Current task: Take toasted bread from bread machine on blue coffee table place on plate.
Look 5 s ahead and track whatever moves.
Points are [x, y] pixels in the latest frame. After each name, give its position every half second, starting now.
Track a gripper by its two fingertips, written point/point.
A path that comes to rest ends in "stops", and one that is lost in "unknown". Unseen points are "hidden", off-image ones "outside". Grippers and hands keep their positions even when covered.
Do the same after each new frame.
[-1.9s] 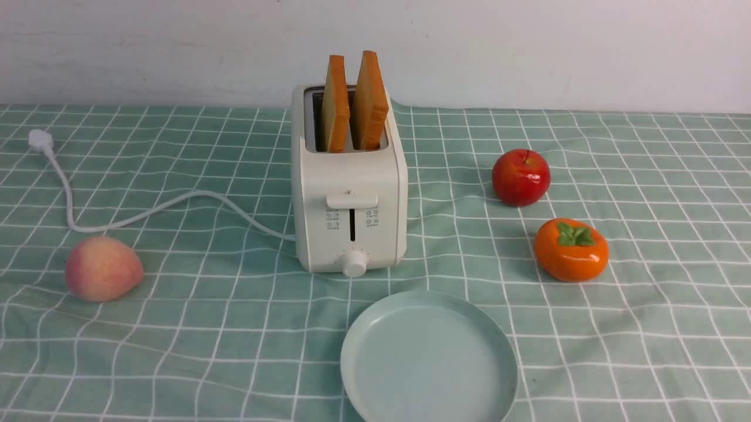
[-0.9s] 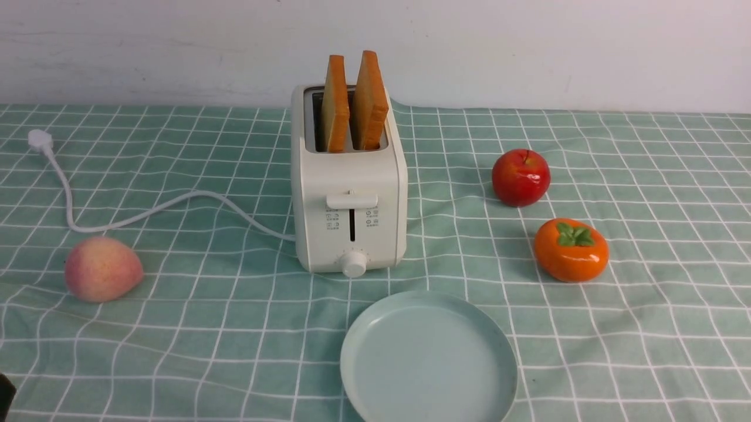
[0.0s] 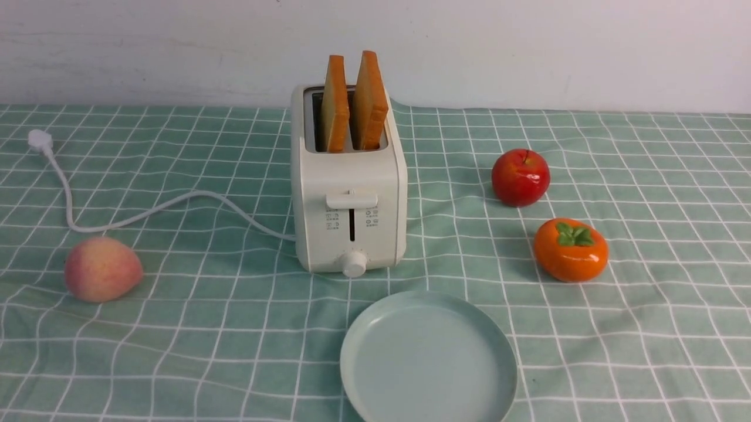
toasted bread slice: [371, 108] [371, 108] [369, 107] [368, 106] [432, 72] [444, 215] [440, 340] [440, 353] stops
toasted bread slice: [336, 110] [336, 110] [336, 110] [336, 110] [327, 109] [330, 110] [336, 110] [336, 110] [336, 110] [299, 56] [314, 85]
robot's left gripper: outside [16, 173]/[45, 158] [94, 277]/[121, 261] [113, 296]/[142, 282] [110, 296]/[139, 282] [108, 296]/[137, 282] [103, 264]/[135, 247] [189, 130]/[254, 102] [308, 94]/[368, 92] [329, 95]/[337, 96] outside
robot's right gripper: outside [667, 176]/[693, 181] [403, 84]/[439, 83] [368, 100]/[394, 99] [401, 13]/[407, 12] [521, 182]/[526, 182] [449, 304]/[460, 308] [513, 223]/[554, 232] [558, 215]/[585, 216] [561, 224]/[586, 223] [569, 244]/[597, 237]

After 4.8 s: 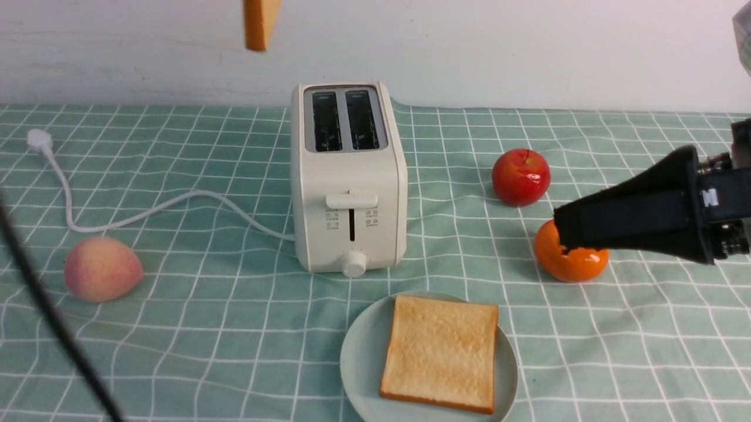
toasted bread slice: [262, 2] [393, 210] [471, 329] [456, 331] [437, 343] stops
robot's left gripper: outside [433, 118]/[445, 118] [454, 314]/[463, 313] [421, 313]/[448, 311] [319, 348]/[380, 354] [334, 390]/[334, 390] outside outside [162, 281]/[162, 281] outside outside
robot's right gripper: [561, 226]/[586, 225] [616, 227]/[654, 215] [713, 179]/outside [711, 210]/outside [733, 254]/[744, 249] outside outside outside stops

